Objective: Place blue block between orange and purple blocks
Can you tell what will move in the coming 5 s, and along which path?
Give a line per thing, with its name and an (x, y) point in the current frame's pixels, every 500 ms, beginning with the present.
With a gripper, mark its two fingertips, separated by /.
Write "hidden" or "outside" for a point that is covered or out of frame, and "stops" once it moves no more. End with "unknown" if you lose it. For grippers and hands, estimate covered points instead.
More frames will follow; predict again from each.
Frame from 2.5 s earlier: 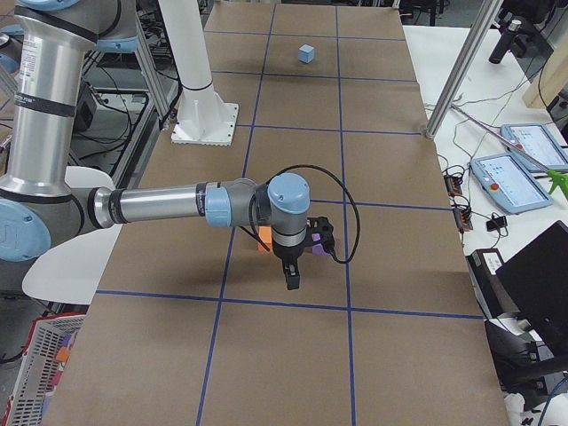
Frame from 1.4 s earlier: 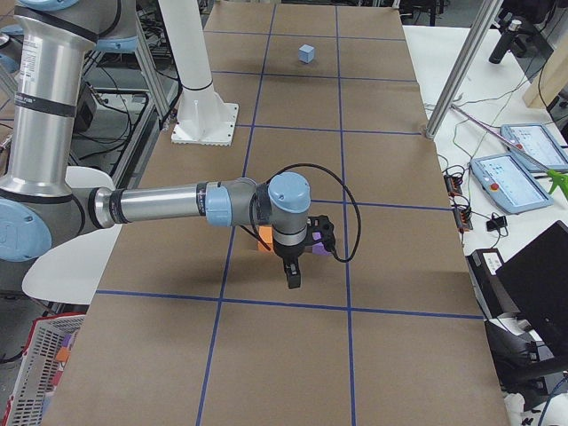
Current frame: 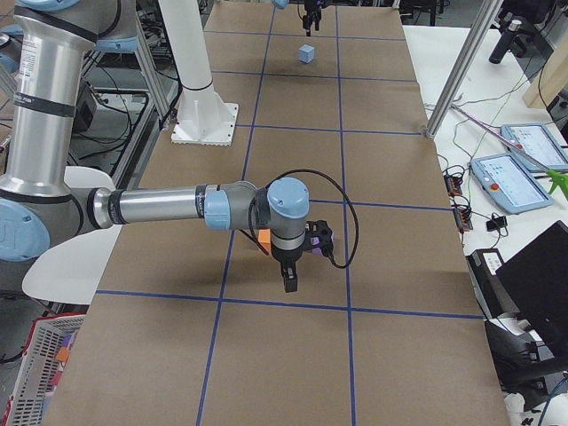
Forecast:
light blue block: (306, 54) (306, 54) (306, 54) (308, 63) (309, 74) (311, 84) (311, 100) (311, 118) (311, 124) stops
robot's left gripper: (316, 33)/(308, 38) (312, 46)/(304, 53) (309, 51)/(301, 59) (307, 55)/(303, 60) (313, 59)/(308, 63) (315, 79)/(312, 84) (309, 109)/(308, 116) (310, 120)/(310, 128) (315, 114)/(313, 126) (338, 88)/(333, 96) (357, 47)/(349, 54)
robot's right gripper: (284, 259)/(289, 288) (284, 259)/(289, 288) (283, 260)/(288, 289) (283, 261)/(287, 291) (282, 262)/(287, 291) (282, 262)/(287, 292) (282, 263)/(287, 293) (282, 264)/(287, 293) (297, 252)/(305, 280) (310, 241)/(320, 269) (333, 187)/(340, 212)

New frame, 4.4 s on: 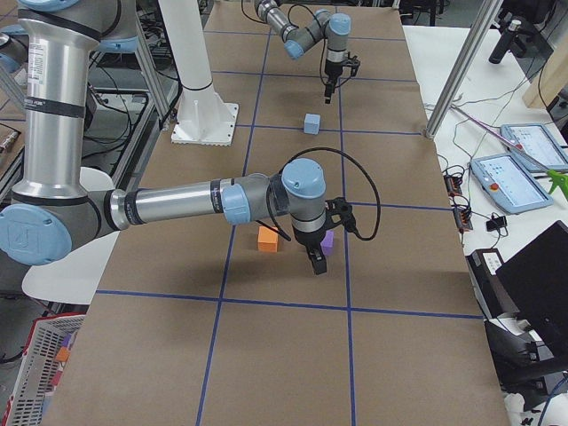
light blue block: (311, 124) (311, 124) (311, 124) (311, 124) (311, 124) (311, 124) (312, 124) (312, 125) (312, 125) (315, 146) (318, 168)
robot's left gripper: (332, 95)/(327, 105) (355, 57)/(347, 65) (354, 16)/(346, 22) outside/(328, 3) outside/(320, 1) stops
robot's right gripper: (308, 243)/(319, 270) (330, 202)/(337, 229) (332, 143)/(335, 163) (315, 118)/(315, 134) (314, 117)/(312, 130) (313, 115)/(311, 127) (313, 116)/(311, 129) (312, 119)/(310, 132) (311, 124)/(310, 132) (319, 128)/(319, 136) (334, 150)/(335, 160)

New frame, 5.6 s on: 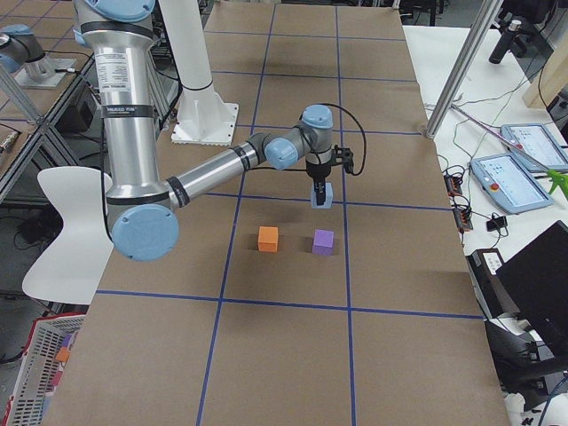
light blue block: (321, 195) (310, 217) (300, 234) (296, 238) (295, 240) (295, 241) (295, 241) hidden hidden hidden hidden
robot's right gripper: (318, 194)/(319, 206) (301, 221)/(301, 234) (301, 229)/(299, 243) (296, 234)/(295, 247) (295, 234)/(294, 248) (296, 228)/(295, 249) (301, 225)/(302, 249) (307, 251)/(312, 277) (301, 272)/(308, 302) stops

